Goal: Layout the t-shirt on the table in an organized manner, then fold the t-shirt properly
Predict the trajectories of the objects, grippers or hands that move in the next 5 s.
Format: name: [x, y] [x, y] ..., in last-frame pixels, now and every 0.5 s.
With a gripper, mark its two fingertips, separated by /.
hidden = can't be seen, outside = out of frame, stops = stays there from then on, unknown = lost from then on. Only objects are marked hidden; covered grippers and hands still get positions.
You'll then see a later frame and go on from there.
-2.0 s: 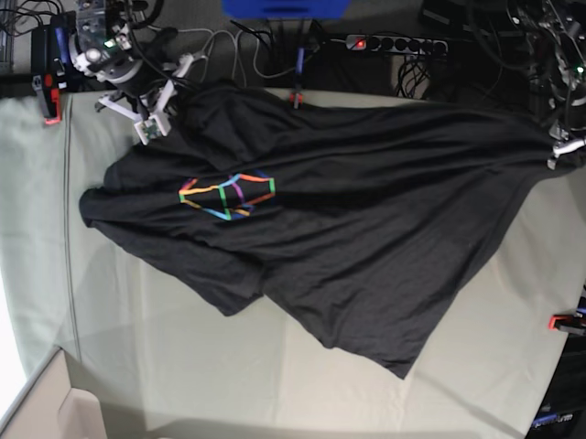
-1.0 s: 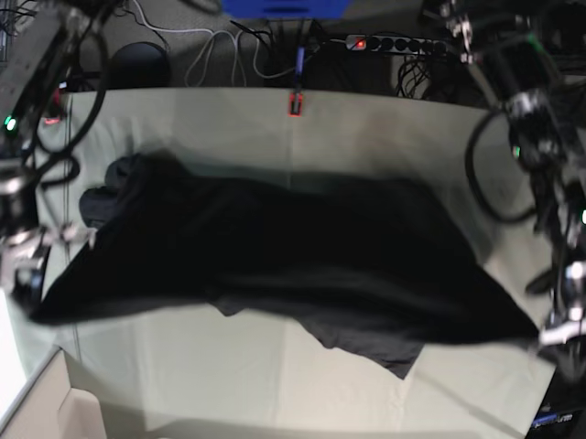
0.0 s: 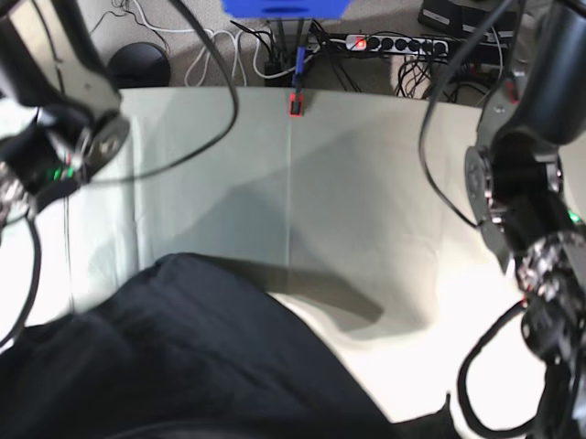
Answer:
dark grey t-shirt: [179, 384] [251, 377] [279, 354] [292, 328] [284, 306] [284, 306] [284, 306] [284, 306] [284, 307] [290, 309] [295, 308]
robot's left gripper: outside outside outside [575, 416]/[558, 431] [567, 339]/[545, 356] [495, 241]/[475, 256] [448, 222]/[427, 234] [446, 217]/[425, 228] [450, 228]/[448, 229] [509, 260]/[507, 262] [545, 270]/[543, 272]
robot's right gripper: outside outside outside outside outside [116, 372]/[84, 373] [104, 259]/[72, 260] [101, 241]/[69, 241] [102, 264]/[76, 258] [128, 287]/[102, 282] [127, 286]/[124, 286]

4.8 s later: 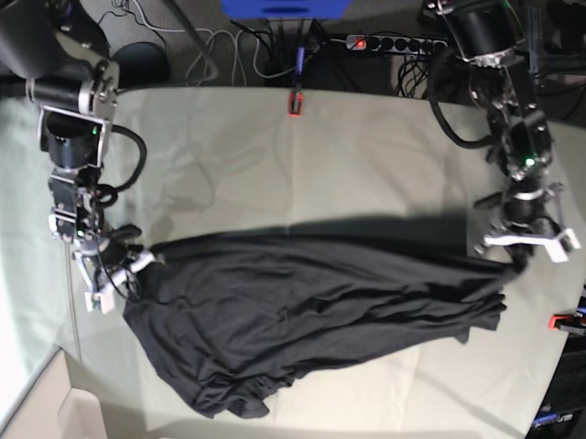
dark grey t-shirt: [293, 309] [297, 306] [300, 304] [298, 305] [297, 302] [293, 292] [295, 271] [294, 248] [290, 237] [279, 273] [261, 334]
robot's left gripper: [521, 259]/[519, 260] [571, 282]/[569, 284] [563, 263]/[561, 264] [560, 259]/[558, 261] [561, 259]/[559, 261] [561, 260]/[559, 261] [546, 216]/[545, 218] [524, 153]/[523, 155] [502, 107]/[500, 108] [525, 174]/[523, 176] [496, 398]/[494, 399]
robot's right gripper: [142, 284]/[137, 284] [102, 318]/[99, 318] [178, 340]/[153, 347] [204, 235]/[171, 244] [240, 208]/[207, 215] [211, 203]/[210, 203] [107, 193]/[105, 193] [63, 131]/[61, 132] [73, 104]/[72, 104] [62, 159]/[61, 159] outside

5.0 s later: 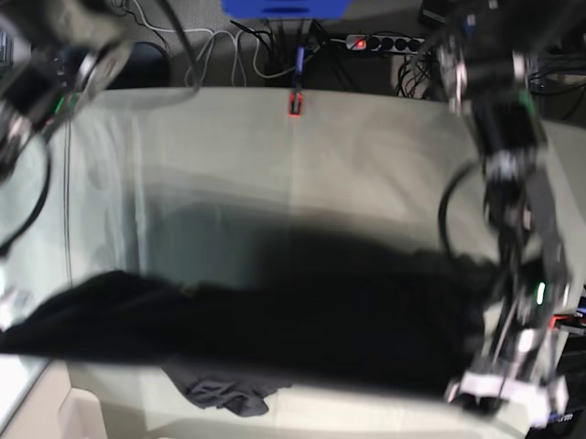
dark grey t-shirt: [261, 334] [272, 387] [278, 339] [279, 285] [286, 262] [289, 245] [289, 240] stops
robot's left gripper: [496, 398]/[494, 399] outside [504, 337]/[502, 337] [503, 217]/[501, 218] [525, 182]/[523, 183] [513, 145]/[511, 146] [511, 145]/[509, 146] [513, 142]/[511, 143] [513, 147]/[511, 148] [520, 135]/[498, 150] [515, 140]/[494, 155]
robot's right gripper: outside outside [53, 284]/[51, 284] [76, 175]/[74, 176] [51, 144]/[49, 144] [72, 106]/[71, 107] [88, 99]/[87, 99] [81, 89]/[79, 90] [85, 91]/[84, 91] stops

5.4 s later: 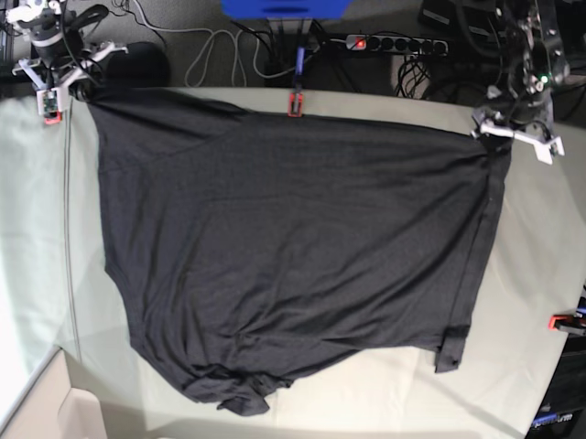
robot's left gripper: [511, 133]/[488, 146] [510, 128]/[489, 140] [510, 137]/[509, 137] [536, 132]/[535, 133] [530, 130]/[530, 131] [529, 130]/[529, 131] [530, 130]/[529, 131] [530, 131]/[529, 132] [531, 136]/[530, 137] stops
robot's right gripper: [86, 93]/[85, 94] [86, 93]/[85, 94] [86, 93]/[85, 94] [96, 85]/[95, 85] [95, 79]/[71, 80] [94, 118]/[70, 117] [115, 110]/[93, 107] [102, 104]/[100, 104] [94, 114]/[92, 114] [138, 110]/[108, 110] [122, 108]/[120, 108]

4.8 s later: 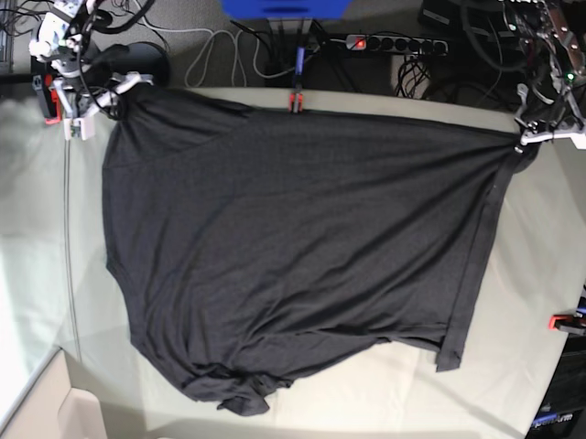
dark grey t-shirt: [294, 232] [294, 236] [294, 245] [288, 266] [283, 281] [282, 285] stops
robot's left gripper: [532, 140]/[531, 141] [542, 161]/[542, 162] [544, 185]/[544, 186] [523, 236]/[522, 237] [514, 250]/[514, 251] [505, 262]/[503, 266] [524, 230]/[508, 258] [502, 211]/[484, 237] [489, 223]/[477, 238] [494, 231]/[493, 233] [505, 234]/[504, 236]
robot's right gripper: [124, 109]/[121, 109] [97, 133]/[95, 133] [99, 163]/[97, 163] [98, 214]/[96, 214] [89, 255]/[87, 255] [110, 268]/[108, 268] [102, 264]/[77, 263] [100, 220]/[73, 219] [102, 196]/[76, 196] [102, 210]/[77, 208] [93, 209]/[84, 208]

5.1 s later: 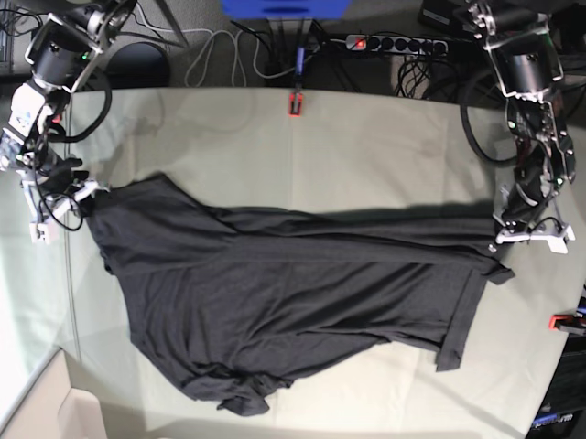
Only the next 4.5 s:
dark grey t-shirt: [283, 285] [285, 288] [286, 290] [287, 291] [287, 290] [287, 290] [287, 287] [287, 281] [289, 266] [289, 253]
robot's left gripper: [506, 236]/[504, 238] [506, 236]/[504, 238] [505, 235]/[504, 237] [505, 234]/[504, 236] [505, 232]/[503, 234] [504, 226]/[502, 228] [504, 227]/[502, 229] [532, 229]/[530, 231] [524, 198]/[522, 199] [539, 173]/[537, 174]
robot's right gripper: [88, 209]/[87, 209] [70, 238]/[69, 238] [117, 328]/[116, 328] [155, 326]/[143, 327] [124, 247]/[96, 252] [124, 206]/[98, 209] [103, 215]/[100, 215] [54, 220]/[51, 221] [45, 197]/[42, 197] [57, 161]/[55, 161]

